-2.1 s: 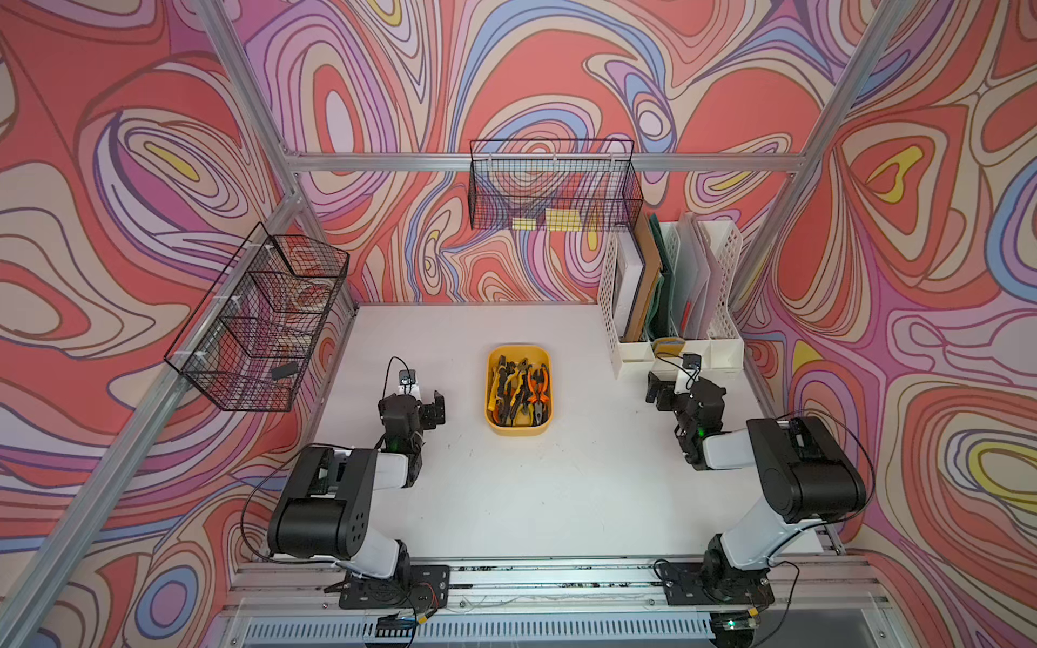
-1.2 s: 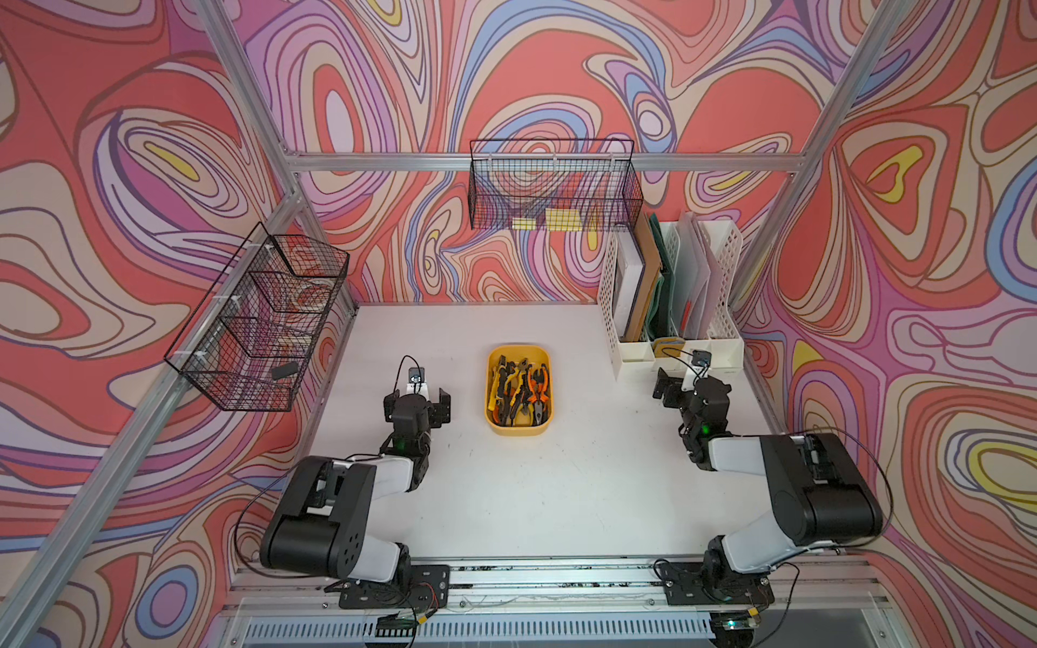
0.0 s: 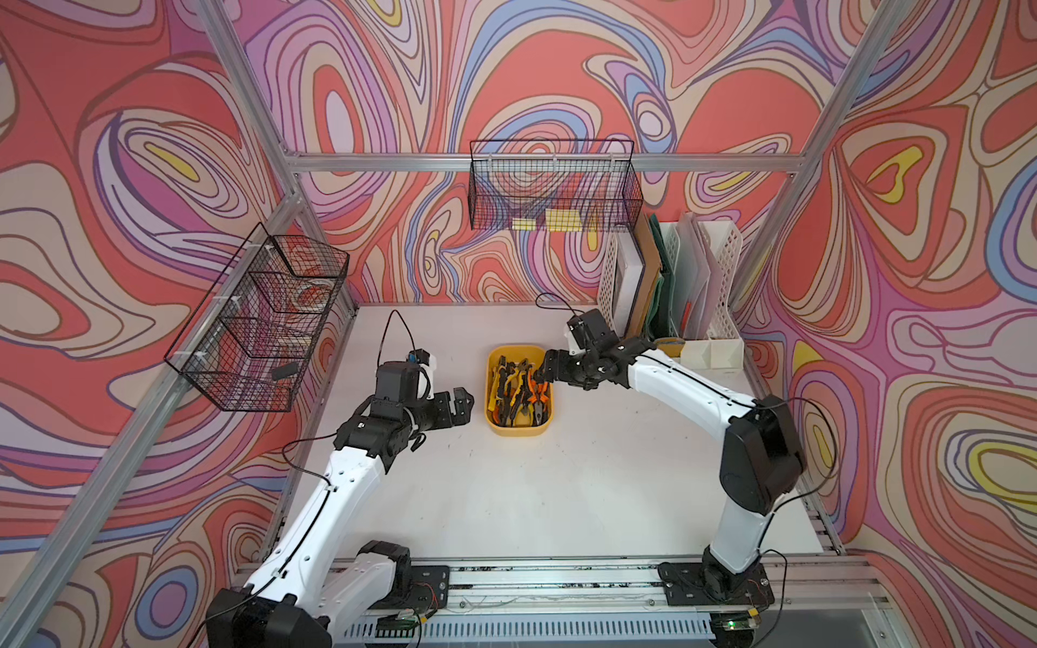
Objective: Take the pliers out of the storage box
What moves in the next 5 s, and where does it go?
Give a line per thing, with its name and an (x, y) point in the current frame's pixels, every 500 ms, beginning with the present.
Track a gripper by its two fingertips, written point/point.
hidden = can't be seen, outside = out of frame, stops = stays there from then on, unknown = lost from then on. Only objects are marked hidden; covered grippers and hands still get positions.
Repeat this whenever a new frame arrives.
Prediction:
orange-handled needle-nose pliers: (540, 390) (540, 390) (540, 390) (540, 390) (540, 390) (554, 393) (590, 399) (596, 413) (592, 413) (588, 408) (587, 405)
robot's right gripper: (540, 371)/(568, 376) (517, 369)/(542, 374) (519, 375)/(537, 378) (521, 380)/(533, 382) (525, 380)/(530, 380) (530, 367)/(535, 367) (585, 371)/(590, 373) (586, 388)/(591, 389) (576, 389)/(580, 389) (563, 391)/(582, 392) (572, 342)/(599, 344)

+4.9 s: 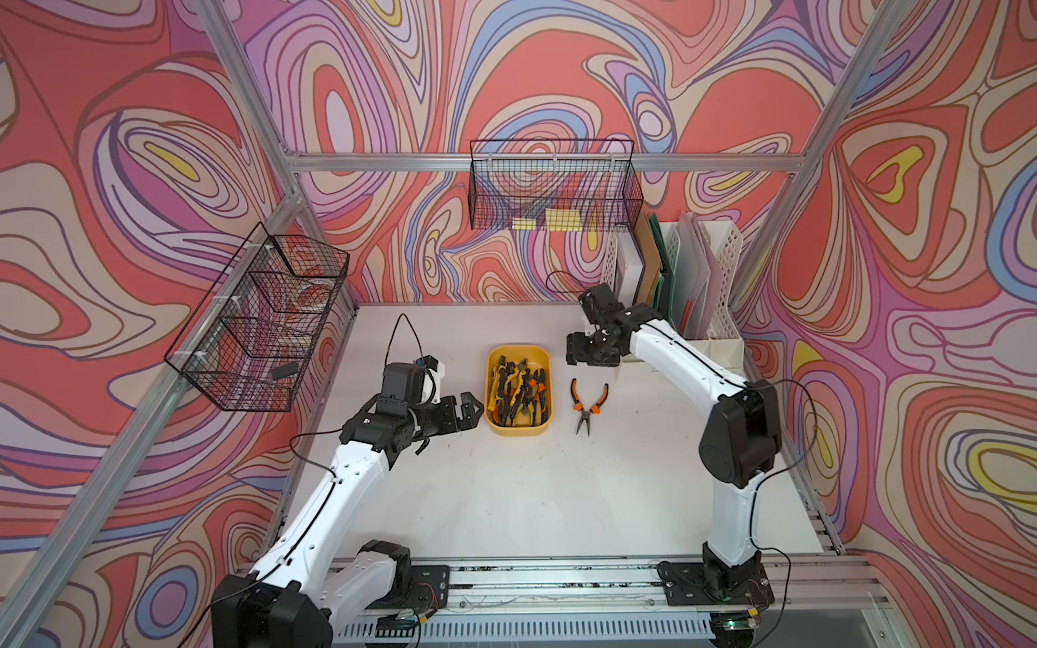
yellow-handled pliers: (499, 382) (499, 382) (499, 382) (499, 382) (499, 382) (499, 382) (497, 375) (480, 362) (446, 376) (442, 393) (452, 397)
robot's left gripper: (446, 417)/(482, 408) (455, 393)/(493, 384) (481, 380)/(509, 374) (494, 372)/(518, 368) (494, 378)/(516, 374) (502, 379)/(508, 378) (504, 377)/(509, 376) (489, 348)/(496, 347) (451, 367)/(458, 366) (449, 385)/(455, 385) (451, 393)/(470, 389)
robot's right gripper: (567, 359)/(594, 360) (595, 349)/(622, 351) (602, 381)/(625, 382) (596, 397)/(617, 400) (594, 403)/(614, 407) (593, 405)/(613, 408) (593, 405)/(613, 408) (596, 403)/(616, 407) (599, 404)/(620, 407) (600, 397)/(627, 400) (585, 377)/(612, 380)

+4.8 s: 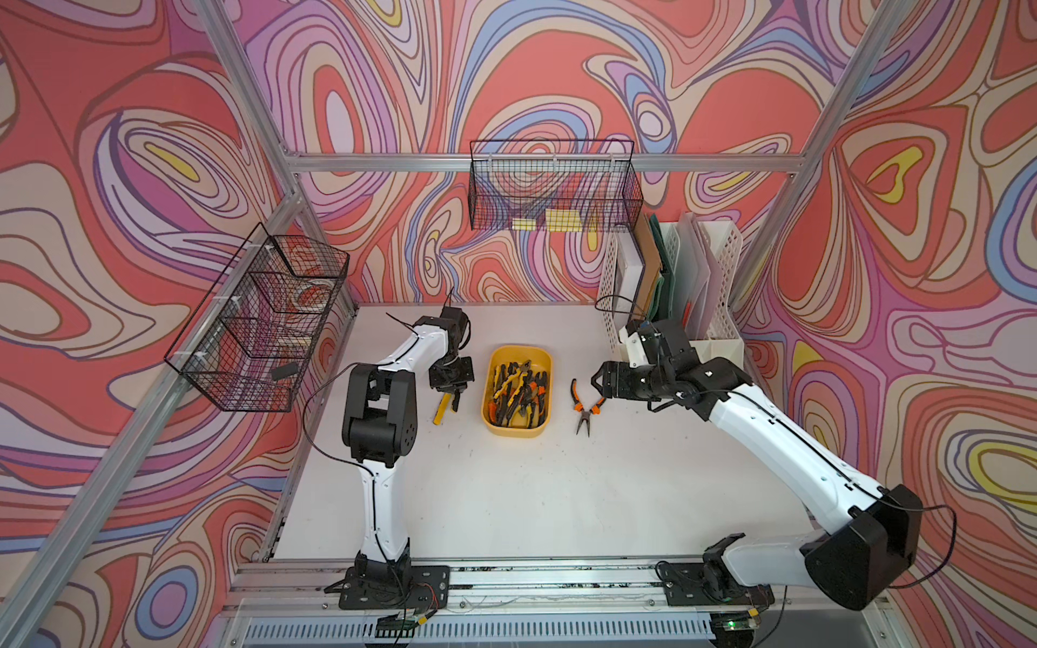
robot's left gripper: (456, 391)/(462, 390) (443, 390)/(470, 382) (438, 374)/(467, 367) stops
robot's right gripper: (592, 381)/(621, 383) (565, 371)/(588, 377) (525, 363)/(543, 370) (511, 380)/(526, 384) (510, 388)/(524, 392) (508, 390)/(520, 393) (508, 390)/(509, 390) (494, 392)/(513, 396) (480, 378)/(497, 383) (484, 391)/(498, 395) (492, 391)/(496, 392)

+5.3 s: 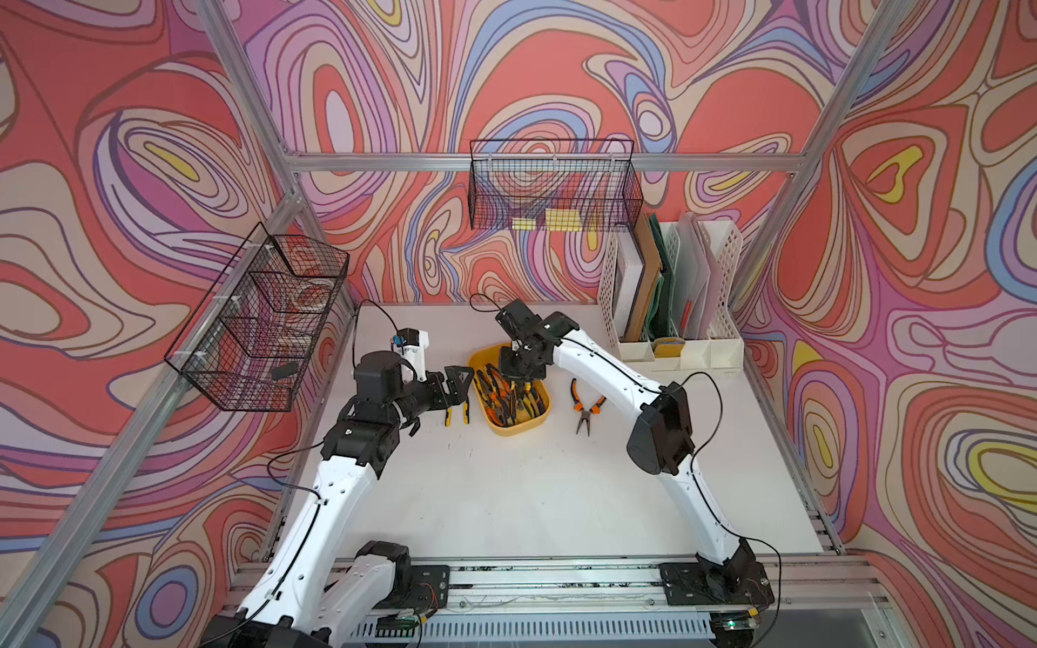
yellow and black pliers: (523, 371) (572, 381) (632, 424) (634, 414) stops
small black and red pliers: (502, 400) (502, 400) (502, 400) (502, 400) (502, 400) (502, 400) (502, 400) (502, 400) (496, 398) (472, 392) (449, 386)
robot's left gripper: (444, 376)/(473, 371) (452, 381)/(479, 375) (470, 390)/(496, 385) (470, 414)/(497, 404) (471, 406)/(499, 394) (490, 413)/(513, 404) (496, 411)/(514, 403) (503, 412)/(510, 409) (502, 406)/(507, 405) (494, 388)/(499, 387) (458, 386)/(463, 386)
robot's right gripper: (507, 376)/(512, 377) (561, 386)/(566, 386) (619, 436)/(624, 436) (623, 425)/(627, 426) (614, 421)/(636, 423) (625, 406)/(651, 410) (627, 418)/(651, 422) stops

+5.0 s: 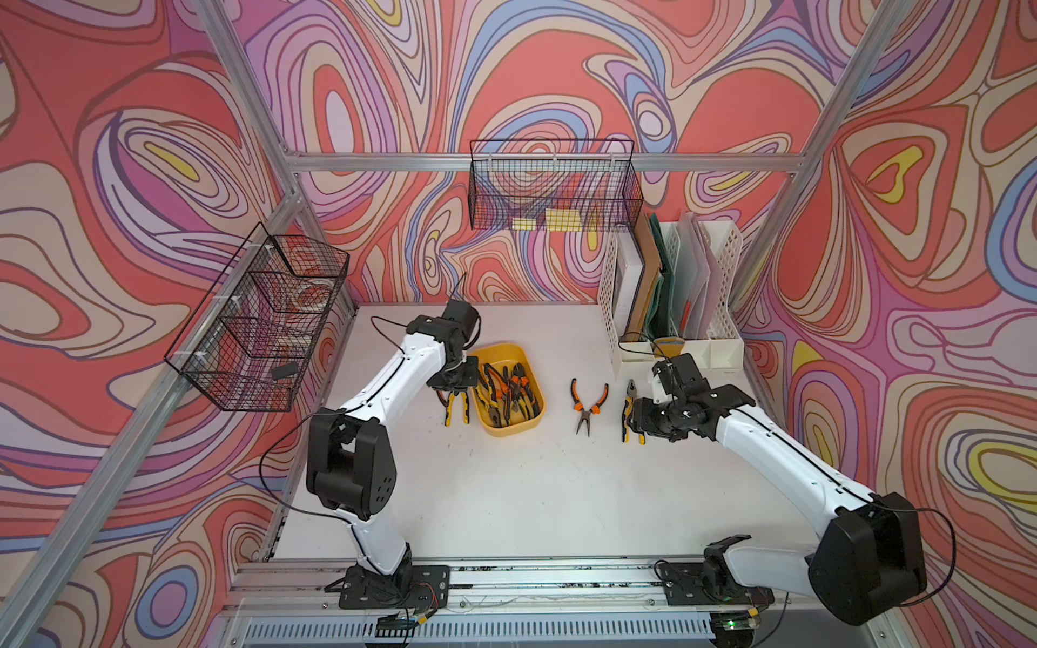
small black and red pliers: (449, 386) (420, 407) (409, 404) (403, 401) (402, 400) (402, 400) hidden hidden hidden hidden hidden
black and orange pliers: (517, 394) (517, 394) (517, 394) (517, 394) (517, 394) (517, 394) (517, 394) (516, 393) (516, 390) (529, 374) (590, 356)
robot's left gripper: (458, 386)/(463, 386) (434, 414)/(438, 415) (424, 411)/(429, 412) (418, 410)/(426, 408) (412, 416)/(447, 405) (419, 391)/(458, 384) (425, 398)/(461, 397) (429, 397)/(464, 395) (430, 397)/(464, 395) (433, 408)/(467, 399) (454, 412)/(491, 402)
robot's right gripper: (628, 422)/(649, 426) (626, 419)/(648, 423) (626, 422)/(648, 426) (626, 417)/(652, 422) (616, 398)/(646, 404) (532, 377)/(567, 381) (495, 390)/(523, 391) (496, 402)/(513, 402) (504, 403)/(509, 403) (511, 378)/(516, 377) (581, 358)/(587, 359)

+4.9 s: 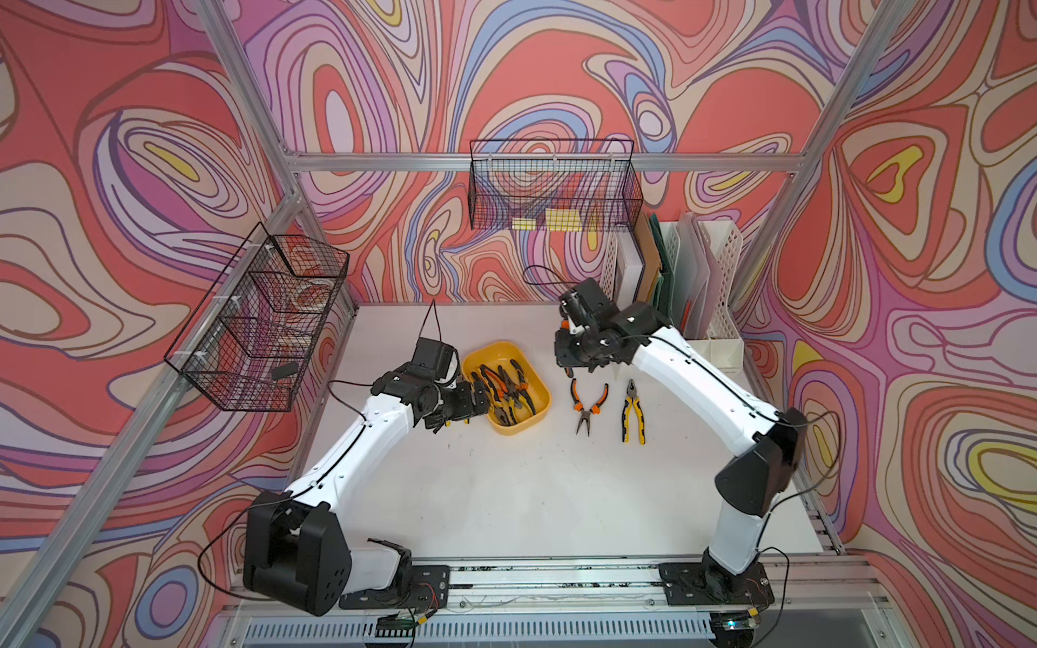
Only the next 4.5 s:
black and orange pliers: (575, 348) (674, 402) (675, 412) stops
robot's left gripper: (451, 414)/(488, 403) (468, 417)/(504, 407) (467, 405)/(507, 397) (467, 411)/(505, 404) (475, 390)/(508, 382) (488, 387)/(511, 380) (486, 383)/(504, 377) (486, 384)/(498, 380) stops
robot's right gripper: (561, 354)/(567, 355) (656, 410)/(662, 412) (658, 419)/(664, 421) (650, 418)/(671, 425) (660, 385)/(684, 394) (657, 398)/(678, 407) (653, 411)/(674, 419) stops

